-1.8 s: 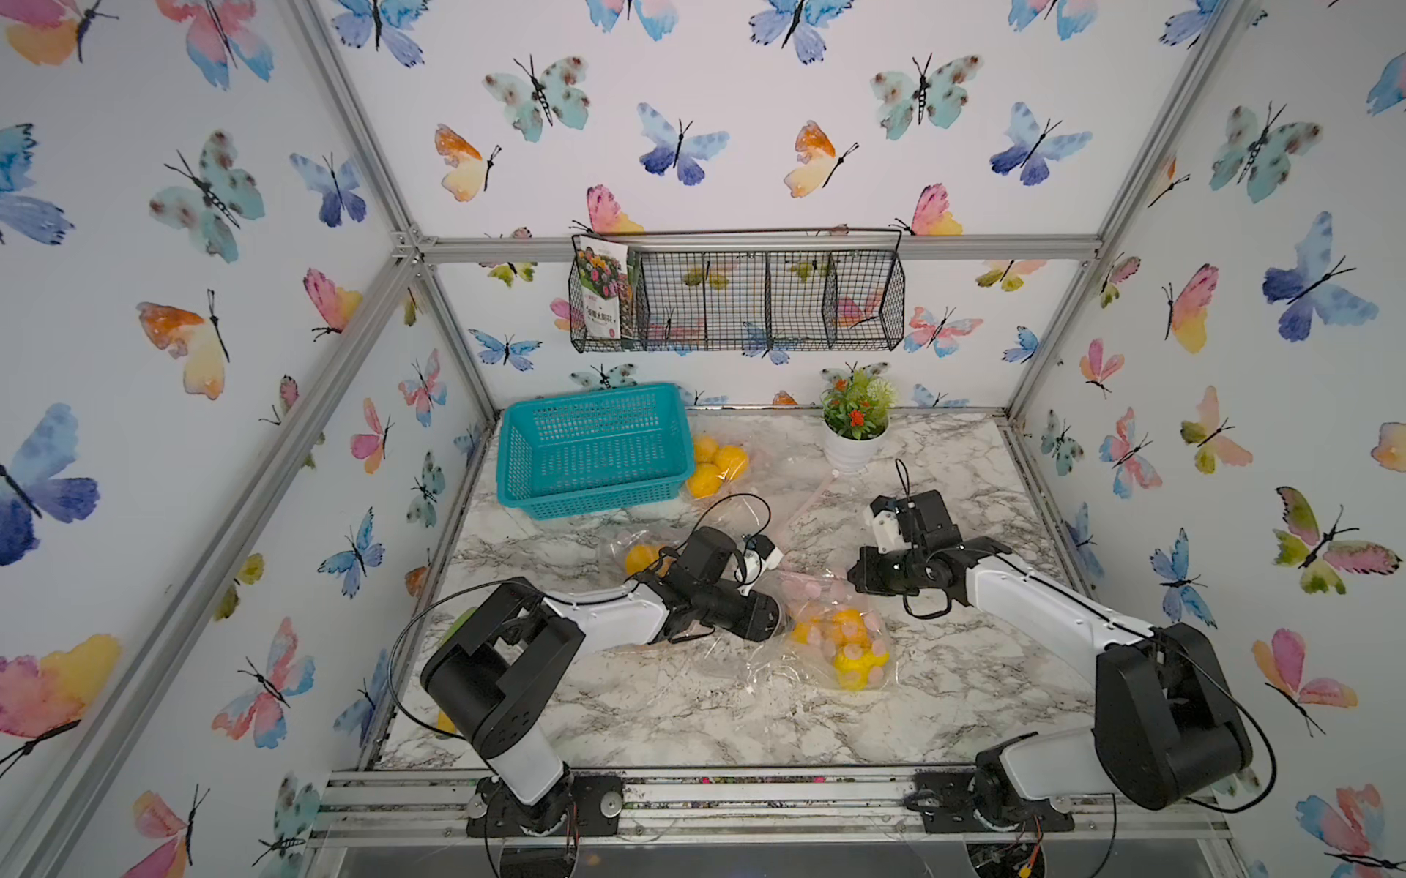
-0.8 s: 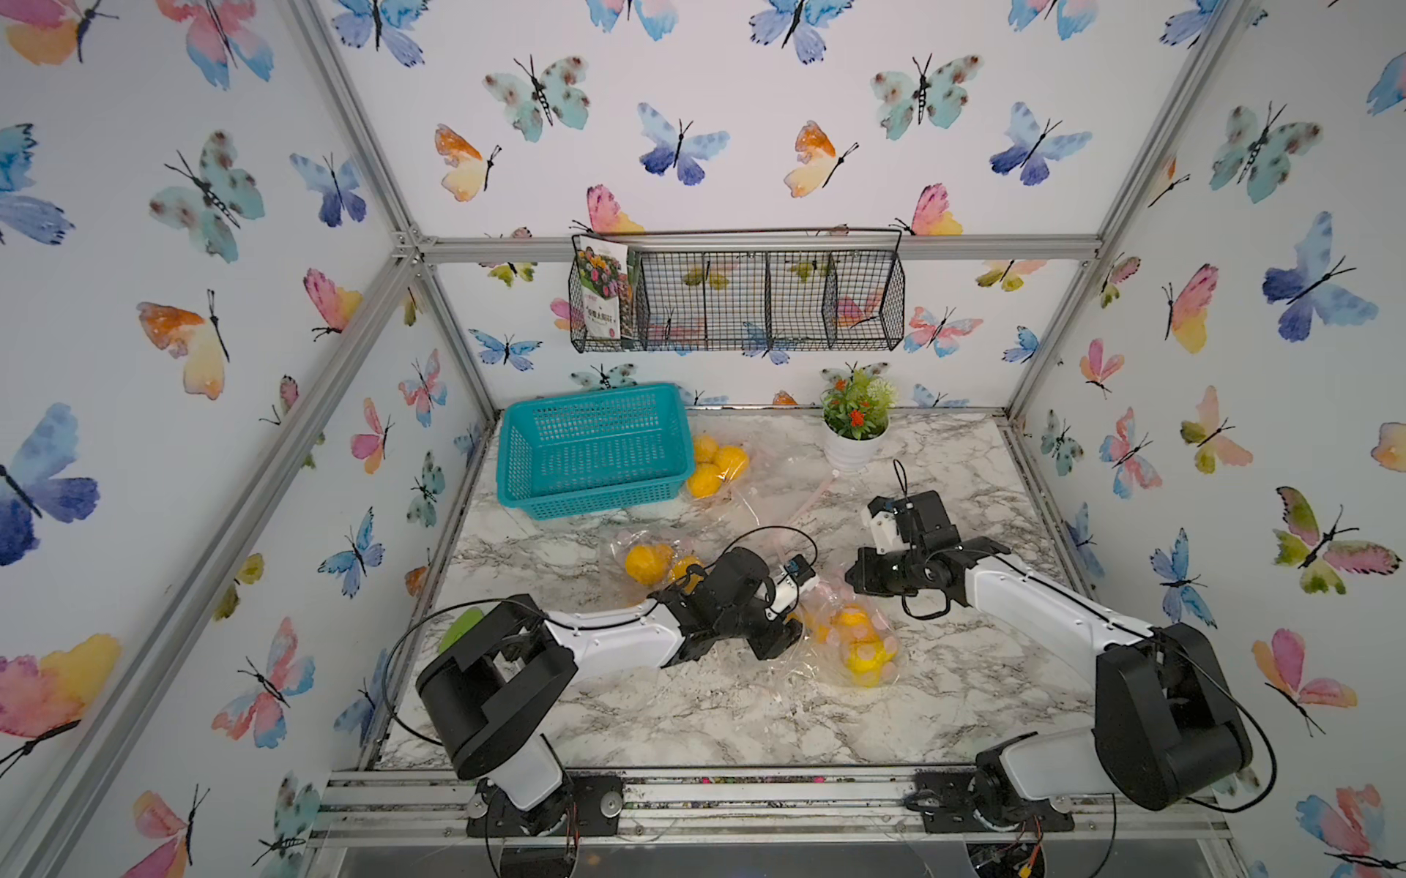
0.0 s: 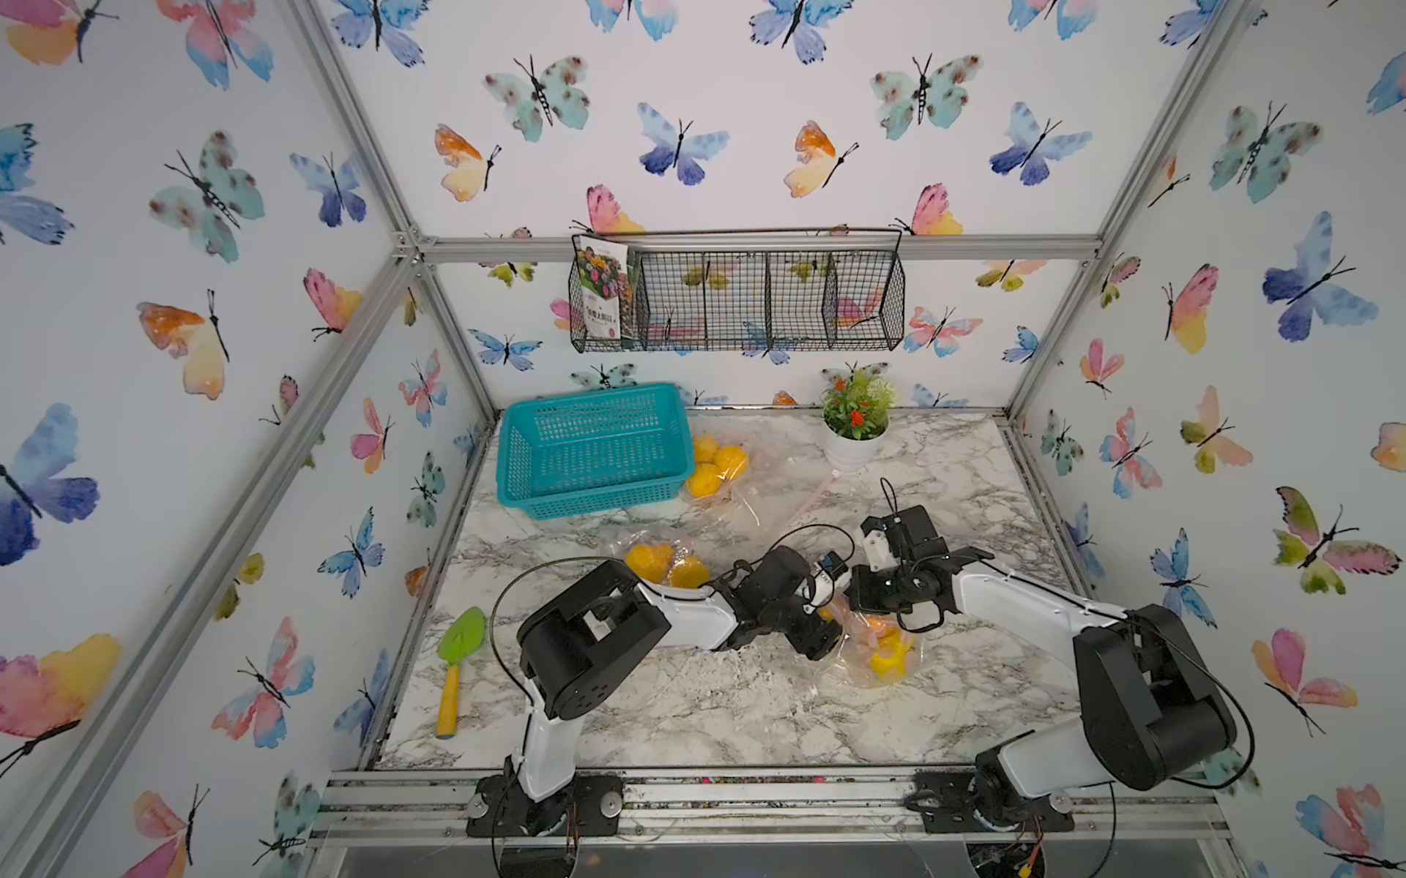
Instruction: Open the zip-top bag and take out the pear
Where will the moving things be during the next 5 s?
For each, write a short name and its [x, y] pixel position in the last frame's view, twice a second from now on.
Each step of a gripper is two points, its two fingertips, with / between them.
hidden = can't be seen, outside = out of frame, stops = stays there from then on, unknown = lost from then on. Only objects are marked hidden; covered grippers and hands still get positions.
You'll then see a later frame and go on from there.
clear zip-top bag: [852, 634] [855, 634] [839, 626] [826, 615] stops
round orange pear: [826, 623] [828, 626] [773, 626] [703, 558] hidden hidden [560, 459] hidden hidden [560, 459] [560, 459]
left gripper: [826, 648]/[844, 626] [826, 645]/[844, 623] [769, 652]/[789, 632] [705, 584]/[725, 564] [642, 490]/[648, 465] [593, 454]/[593, 428] [580, 465]/[580, 435] [607, 457]/[607, 428] [665, 515]/[668, 493] [716, 615]/[729, 597] [755, 652]/[768, 639]
right gripper: [846, 588]/[846, 595] [846, 588]/[846, 595] [879, 582]/[879, 588] [885, 577]/[885, 584] [882, 574]/[882, 581] [880, 575]/[880, 582] [876, 573]/[876, 580] [872, 565]/[872, 572] stops

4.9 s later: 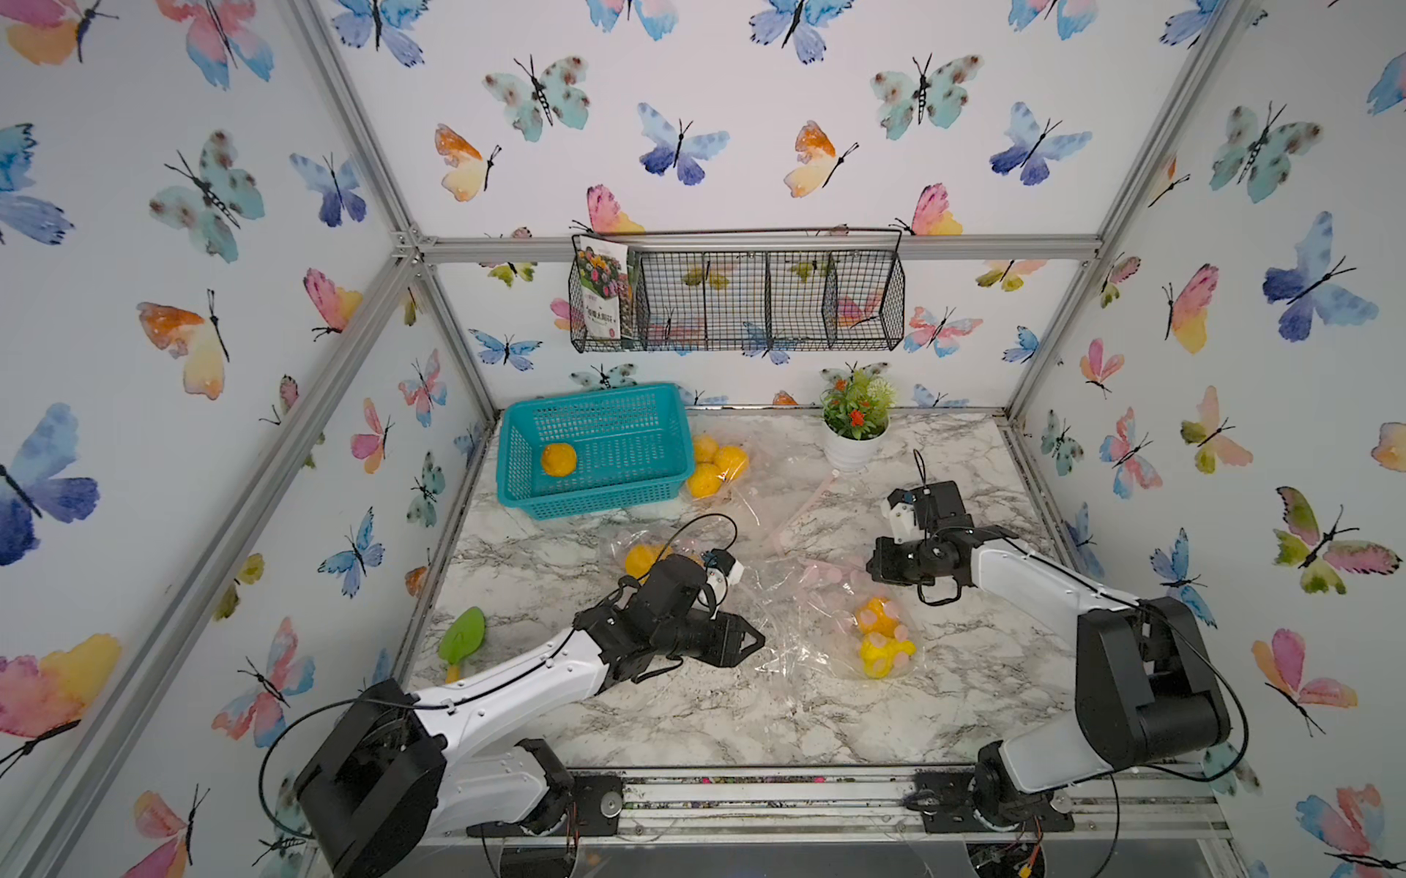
clear zip-top bag: [824, 615] [834, 627] [844, 637] [856, 643] [852, 653] [848, 658] [848, 644] [846, 632] [844, 621] [840, 614] [833, 610]
orange pear: [877, 617] [873, 624] [872, 630] [878, 631] [872, 646] [868, 655] [868, 640] [864, 624] [859, 608] hidden hidden
yellow pear: [881, 654] [880, 663] [880, 668] [883, 666] [871, 683] [861, 692] [863, 673] [863, 661] [863, 652] [852, 646] [834, 644]
left gripper: [751, 652]/[764, 639] [771, 653]/[780, 639] [790, 656]/[797, 640] [804, 663]/[810, 646] [801, 666]/[809, 648] [800, 665]/[808, 647] [800, 652]/[807, 631] [806, 646]/[814, 624] [814, 641]/[824, 619] [818, 631]/[831, 608] [819, 618]/[835, 594]
right gripper: [866, 564]/[866, 571] [859, 571]/[861, 578] [852, 576]/[855, 583] [847, 579]/[849, 587] [866, 607]/[867, 615] [880, 627]/[881, 634] [875, 615]/[879, 622] [876, 611]/[879, 617] [878, 609]/[879, 615] [870, 609]/[870, 617] [854, 612]/[856, 620]

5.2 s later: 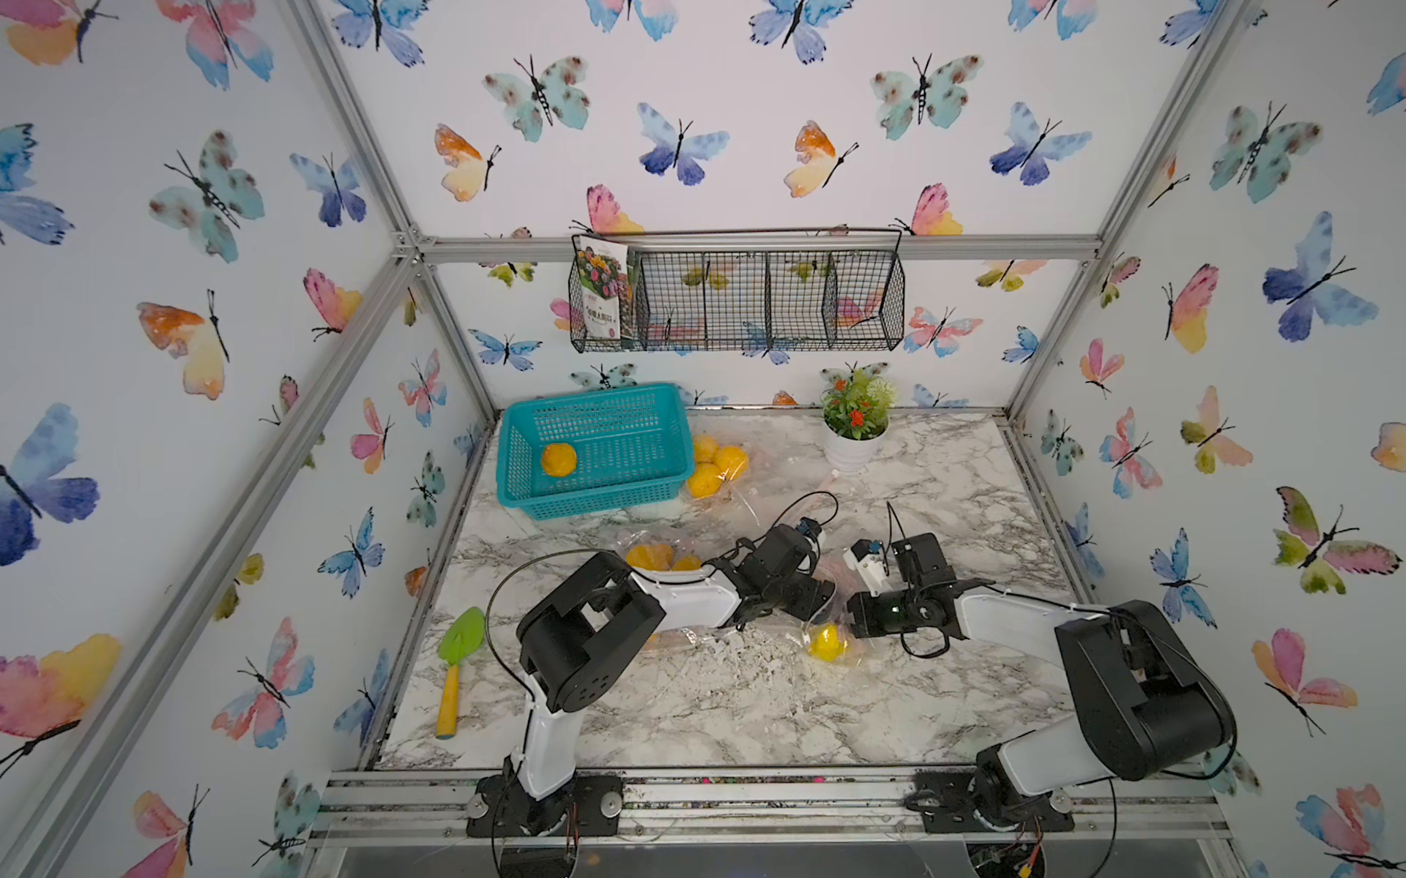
clear zip-top bag: [830, 608] [828, 604] [817, 601] [819, 601] [827, 595] [828, 593] [824, 595] [813, 590] stops
orange pear: hidden [800, 590] [782, 586] [791, 586] [811, 561] [806, 560] [782, 586] [736, 555] [628, 461] [584, 448] hidden
yellow pear: [826, 643] [824, 637] [826, 632] [826, 628] [828, 625] [833, 621] [848, 623] stops
left gripper: [819, 612]/[837, 588] [802, 615]/[808, 584] [778, 610]/[782, 577] [795, 606]/[804, 575] [808, 590]/[818, 559] [797, 595]/[808, 562] [776, 612]/[784, 577] [734, 586]/[721, 555] [635, 487]/[622, 454] [596, 471]/[587, 442] [583, 480]/[572, 447]
right gripper: [848, 612]/[850, 621] [855, 599]/[857, 608] [866, 599]/[866, 608] [861, 604]/[863, 612] [850, 605]/[852, 612] [857, 597]/[857, 606] [874, 595]/[874, 601] [877, 593]/[877, 599] [874, 588]/[874, 595] stops

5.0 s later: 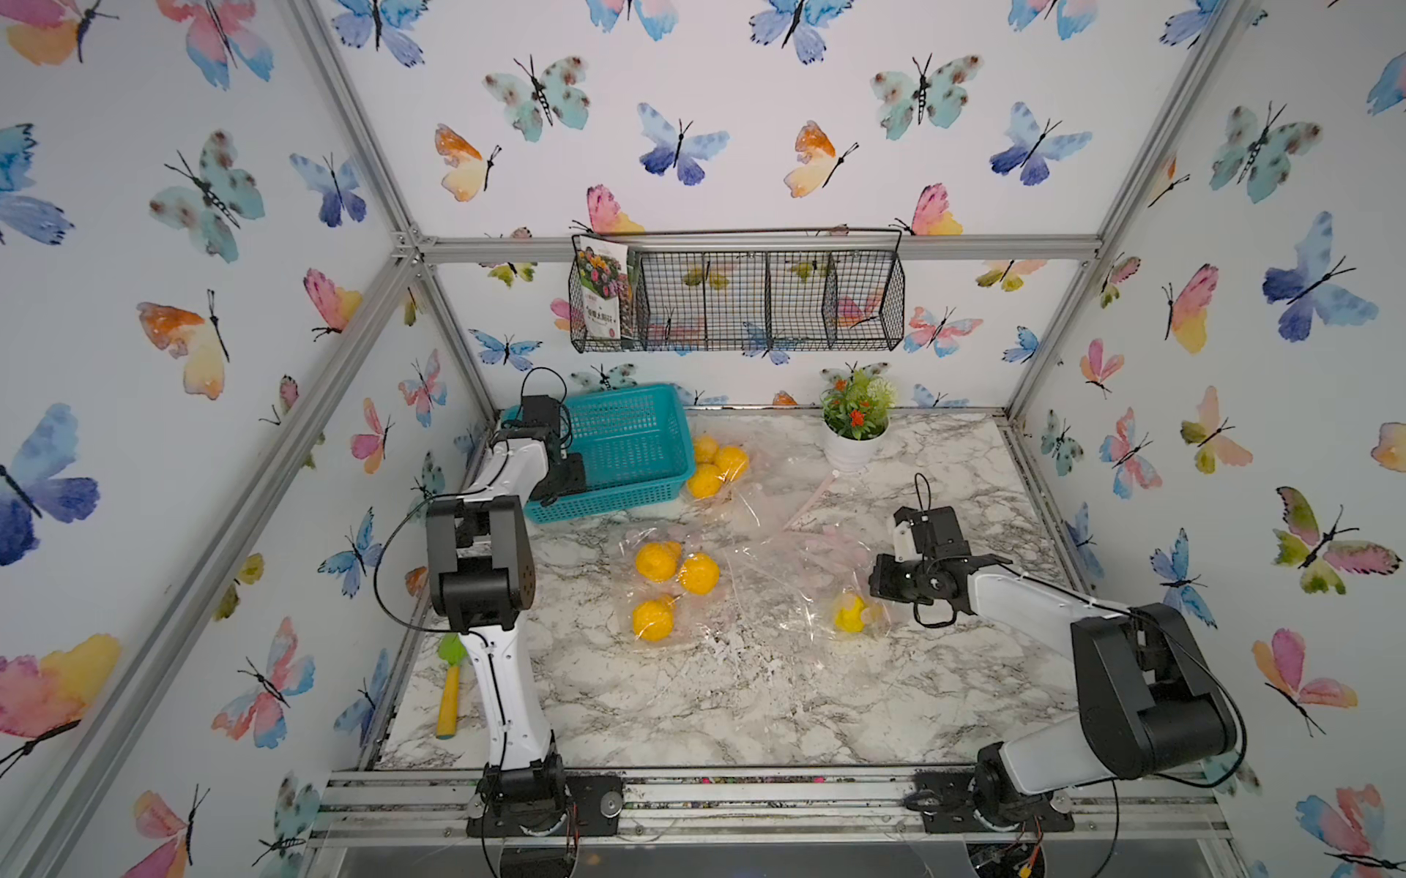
clear zip-top bag: [806, 586] [804, 584] [805, 586] [816, 588] [825, 592] [828, 596] [829, 599] [835, 607] [845, 618] [835, 608] [830, 599]
left gripper: [582, 481]/[571, 448] [611, 505]/[607, 476] [721, 591]/[728, 571] [769, 635]/[774, 615] [789, 637]/[795, 617] [795, 635]/[801, 615] [799, 633]/[804, 613] [813, 641]/[821, 625] [836, 660]/[853, 651] [823, 671]/[838, 664] [809, 653]/[823, 641]
right gripper: [870, 579]/[870, 586] [867, 574]/[867, 580] [865, 578]/[866, 584] [864, 581]/[866, 588] [852, 587]/[854, 594] [851, 596]/[854, 602] [852, 605]/[856, 610] [856, 608]/[859, 613] [862, 604]/[865, 611] [855, 574]/[859, 580] [854, 584]/[857, 590]

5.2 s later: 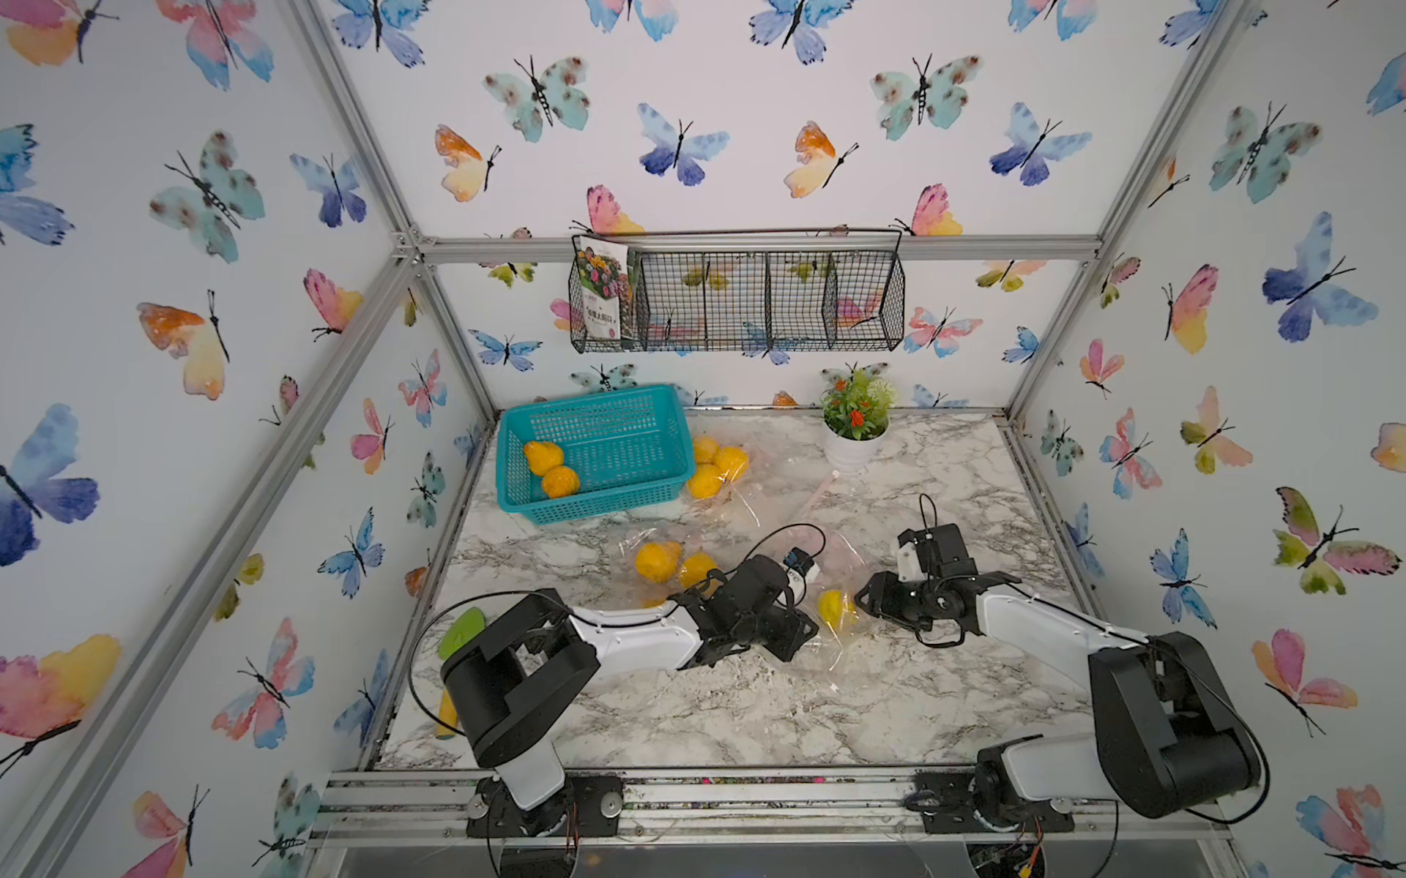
clear zip-top bag: [830, 597] [821, 591] [822, 592] [826, 595] [820, 591] [818, 588] [827, 588] [832, 590] [840, 593] [858, 585] [945, 529]
yellow pear: [833, 606] [825, 601] [825, 607] [823, 616] [816, 608] [812, 601] [816, 598] [811, 602] [808, 610] [796, 602] [710, 551]
left gripper: [804, 643]/[819, 628] [797, 644]/[807, 617] [810, 639]/[825, 612] [815, 646]/[832, 620] [798, 648]/[813, 622] [793, 647]/[807, 621] [814, 631]/[830, 605] [803, 625]/[820, 602] [797, 634]/[814, 612] [786, 628]/[804, 607] [705, 579]/[723, 558]
right gripper: [855, 595]/[857, 601] [847, 584]/[849, 591] [842, 579]/[844, 585] [845, 583]/[847, 590] [849, 581]/[850, 588] [852, 579]/[852, 586] [850, 579]/[850, 586] [853, 574]/[854, 581] [864, 572]/[867, 578] [896, 580]/[898, 586] [1006, 553]/[1011, 558]

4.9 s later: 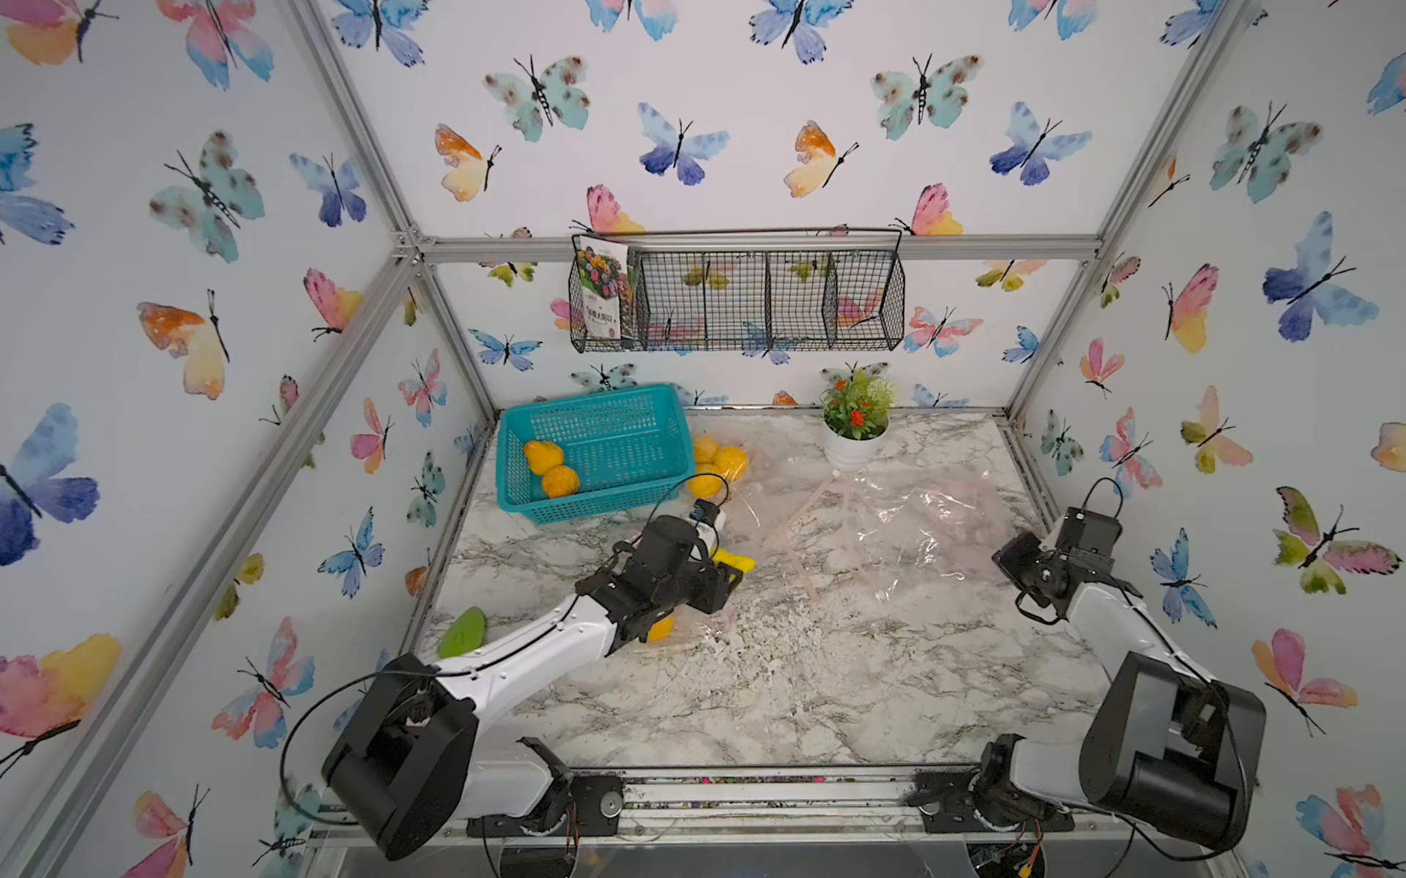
clear zip-top bag: [923, 533] [962, 527] [982, 526] [995, 525] stops
yellow pear: [732, 564] hidden hidden hidden [598, 470] hidden [598, 470] hidden [598, 470] stops
large zip-top bag of three yellow fruits: [710, 599] [710, 599] [710, 599] [710, 599] [710, 599] [710, 599] [711, 602] [716, 609] [725, 621] stops
zip-top bag of orange pears: [751, 481] [751, 481] [751, 481] [751, 481] [751, 481] [749, 481] [749, 482] [763, 489] [799, 515] [796, 525] [791, 544]
left gripper: [727, 590]/[745, 571] [673, 541]/[684, 519] [635, 498]/[639, 474] [616, 475]/[615, 445] [617, 471]/[614, 444] [624, 485]/[622, 462] [645, 494]/[651, 470] [690, 512]/[714, 486] [750, 540]/[784, 514] [780, 533]/[806, 515] [782, 529]/[787, 522]
right gripper: [991, 555]/[995, 560] [967, 545]/[977, 557] [921, 536]/[937, 556] [848, 550]/[873, 570] [799, 533]/[821, 557] [776, 500]/[788, 519] [777, 478]/[783, 485] [786, 456]/[790, 461] [810, 449]/[814, 456] [817, 462]/[821, 471] [824, 459]/[828, 468]

